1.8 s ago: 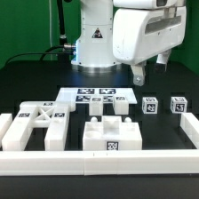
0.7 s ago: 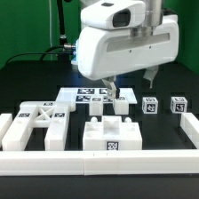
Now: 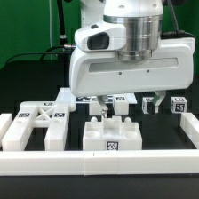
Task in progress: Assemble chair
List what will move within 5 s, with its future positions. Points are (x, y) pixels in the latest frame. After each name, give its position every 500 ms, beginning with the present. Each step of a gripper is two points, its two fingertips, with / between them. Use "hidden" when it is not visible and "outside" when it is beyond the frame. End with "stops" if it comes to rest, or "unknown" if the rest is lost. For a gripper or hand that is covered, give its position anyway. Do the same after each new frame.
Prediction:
white chair seat: (112, 136) (112, 136) (112, 136) (118, 136) (123, 137) (133, 138) (156, 140) (165, 140) stops
gripper: (112, 117)/(148, 113) (118, 129)/(154, 128) (120, 137)/(155, 136) (131, 137)/(143, 136) (136, 137)/(138, 136) (153, 138)/(155, 138) (182, 142)/(184, 142) (187, 142)/(188, 142) (176, 125)/outside (145, 96)/(181, 93) (126, 102)/(161, 100)

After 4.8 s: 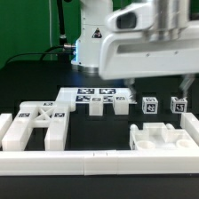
white chair leg: (96, 105) (96, 105) (96, 105) (96, 105) (96, 105) (96, 105) (96, 105) (97, 105) (97, 105) (93, 104) (90, 104)
gripper: (143, 99)/(180, 96) (106, 100)/(138, 98) (107, 99)/(138, 97) (112, 99)/(141, 98) (105, 96)/(134, 95) (108, 100)/(136, 98) (108, 100)/(136, 98) (108, 99)/(136, 97) (109, 101)/(137, 100) (112, 101)/(140, 100) (110, 103)/(138, 102)

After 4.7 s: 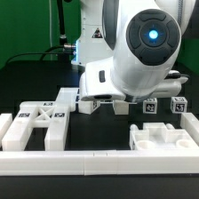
white chair leg: (121, 104) (121, 104) (121, 104) (122, 101) (124, 97) (125, 93) (125, 90) (126, 91) (133, 94) (152, 99) (171, 104)
gripper: (111, 100)/(139, 98) (109, 106)/(137, 104) (108, 108)/(135, 106) (115, 107)/(127, 106) (117, 96)/(130, 95) (117, 99)/(131, 97) (117, 95)/(131, 94) (117, 89)/(132, 88) (125, 87)/(141, 86) (133, 85)/(150, 85) (167, 95)/(185, 94)

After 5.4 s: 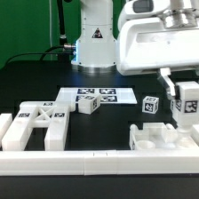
white chair leg: (186, 108) (189, 115) (190, 120) (189, 124) (190, 125) (190, 125) (190, 125) (190, 125) (190, 125) (190, 125) (187, 125)
gripper: (180, 98)/(197, 96) (187, 107)/outside (182, 108)/outside (181, 115)/(197, 113) (176, 116)/outside (171, 108)/outside (170, 98)/outside (171, 108)/outside (166, 110)/outside (166, 115)/outside (175, 114)/(191, 110)

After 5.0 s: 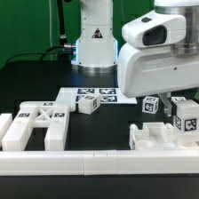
white chair seat: (164, 140) (165, 140) (169, 140) (170, 140) (170, 140) (170, 140) (170, 139) (172, 139) stops
white chair leg: (187, 125) (188, 125) (192, 125) (194, 125) (194, 125) (194, 125) (195, 125) (197, 125) stops
gripper: (175, 114)/(191, 110) (178, 113)/(196, 113) (189, 111)/outside (186, 110)/outside (178, 111)/outside (176, 111)/outside (185, 113)/outside (191, 112)/outside (192, 111)/outside (192, 111)/outside (182, 111)/outside

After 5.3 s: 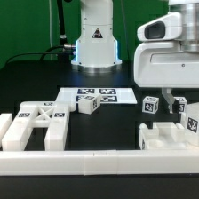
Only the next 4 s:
gripper: (180, 112)/outside (180, 113)/outside (179, 114)/outside (186, 113)/outside (190, 112)/outside (197, 111)/outside (191, 109)/outside (180, 111)/outside (176, 116)/outside

